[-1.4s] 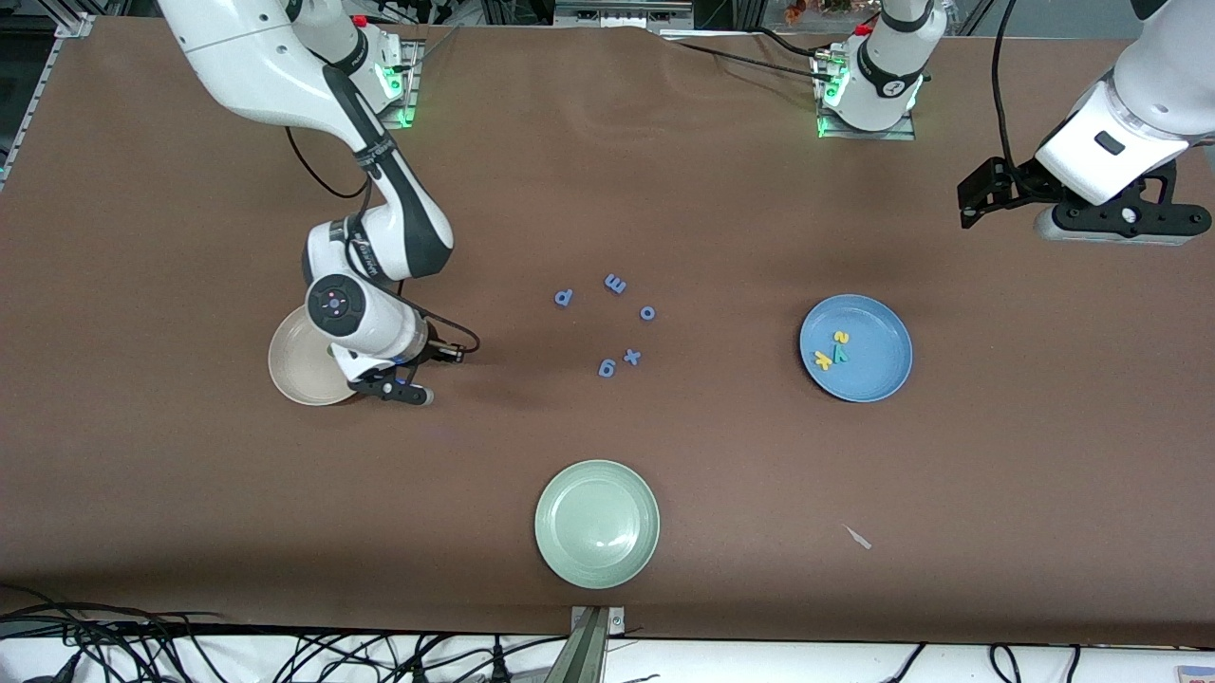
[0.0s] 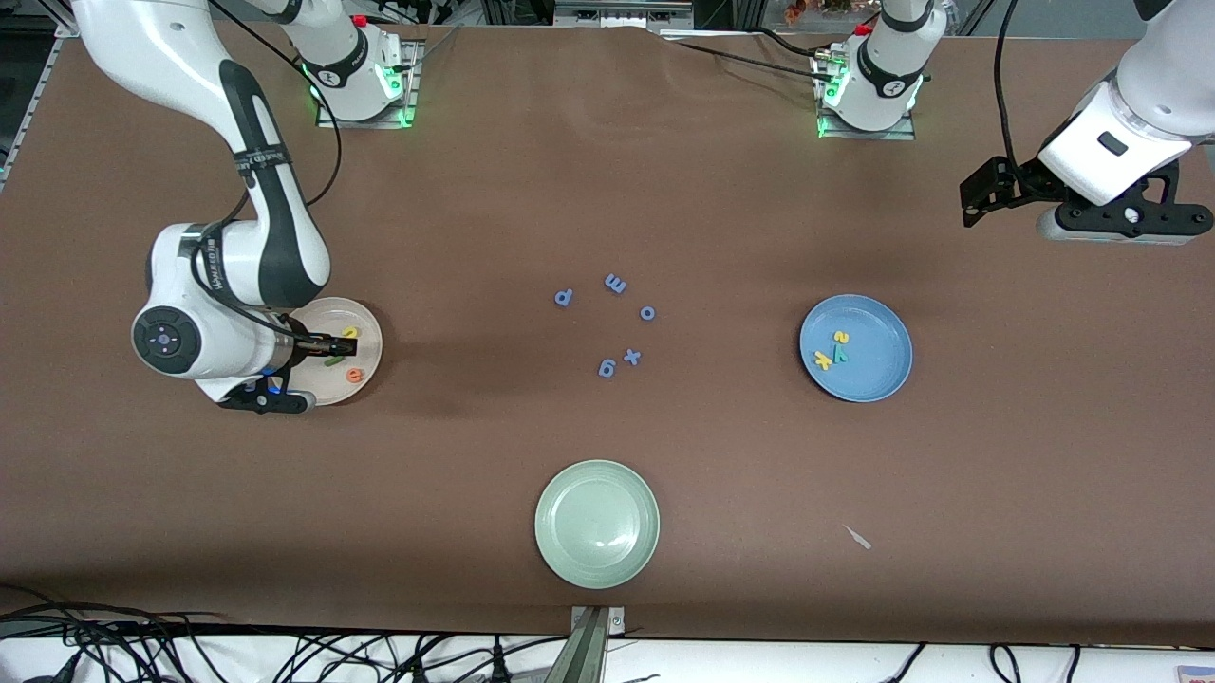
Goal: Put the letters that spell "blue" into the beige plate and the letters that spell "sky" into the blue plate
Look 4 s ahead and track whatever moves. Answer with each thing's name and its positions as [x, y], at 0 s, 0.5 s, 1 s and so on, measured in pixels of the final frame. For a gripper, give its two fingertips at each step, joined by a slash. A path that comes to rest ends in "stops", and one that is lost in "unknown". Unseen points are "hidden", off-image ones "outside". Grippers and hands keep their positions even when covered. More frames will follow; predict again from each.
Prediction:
robot's right gripper: [294, 342]/[347, 346] [297, 344]/[351, 348] [293, 344]/[348, 348] [272, 314]/[330, 316] [227, 287]/[288, 289] [182, 257]/[249, 259] [141, 248]/[212, 254] [114, 245]/[187, 250] [101, 260]/[174, 265]

